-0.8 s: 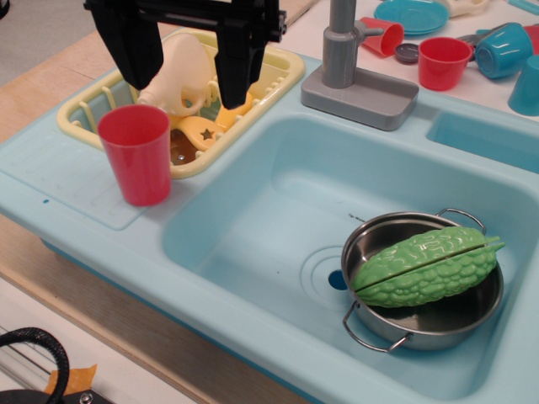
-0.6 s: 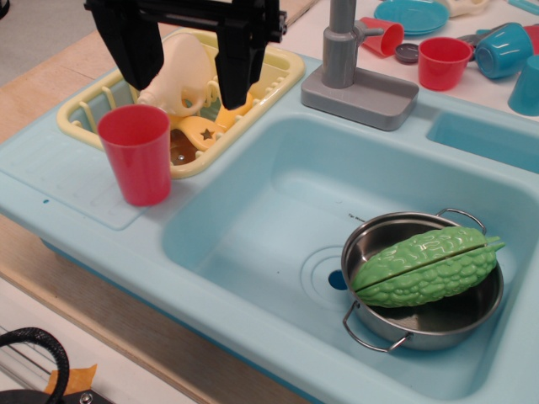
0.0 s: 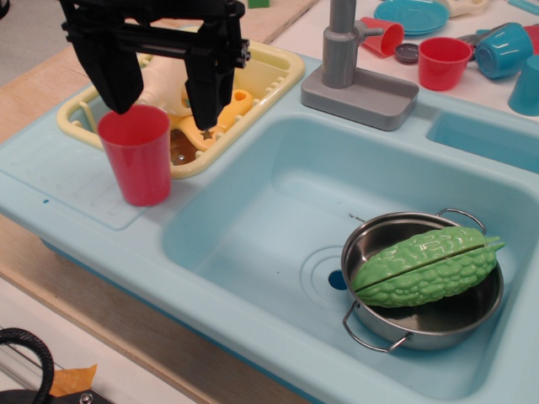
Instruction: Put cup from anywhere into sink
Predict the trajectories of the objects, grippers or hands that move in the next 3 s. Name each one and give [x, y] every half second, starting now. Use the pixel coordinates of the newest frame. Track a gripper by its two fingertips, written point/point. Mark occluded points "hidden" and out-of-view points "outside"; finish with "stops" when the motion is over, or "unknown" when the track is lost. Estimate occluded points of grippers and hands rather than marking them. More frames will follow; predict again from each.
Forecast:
tall red plastic cup: [137, 152] [137, 153] [137, 155] [136, 158] [207, 138] [306, 182] [366, 196]
black robot gripper: [121, 113]/[205, 129] [121, 137]/[196, 149] [133, 155]/[184, 165] [146, 173]/[172, 180] [221, 158]/[241, 163] [288, 167]/[317, 168] [284, 167]/[352, 171]

